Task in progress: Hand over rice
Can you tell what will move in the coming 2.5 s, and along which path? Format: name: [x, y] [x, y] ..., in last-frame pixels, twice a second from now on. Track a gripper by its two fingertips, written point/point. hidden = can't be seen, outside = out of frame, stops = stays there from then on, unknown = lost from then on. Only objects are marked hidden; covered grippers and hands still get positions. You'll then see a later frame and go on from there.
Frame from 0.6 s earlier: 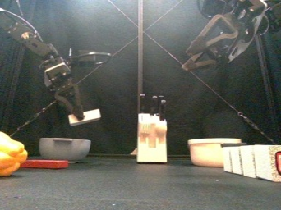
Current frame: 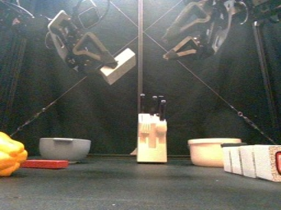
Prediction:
white rice box: [118, 66] [123, 58] [126, 56] [128, 59] stops
robot's left gripper: [116, 78]/[112, 66] [125, 64]/[119, 48] [129, 62]/[123, 45] [129, 65]/[123, 49] stops
robot's right gripper: [176, 27]/[173, 51] [156, 22]/[159, 47] [148, 24]/[152, 48] [139, 34]/[145, 56] [135, 41]/[141, 59] [135, 41]/[141, 59]

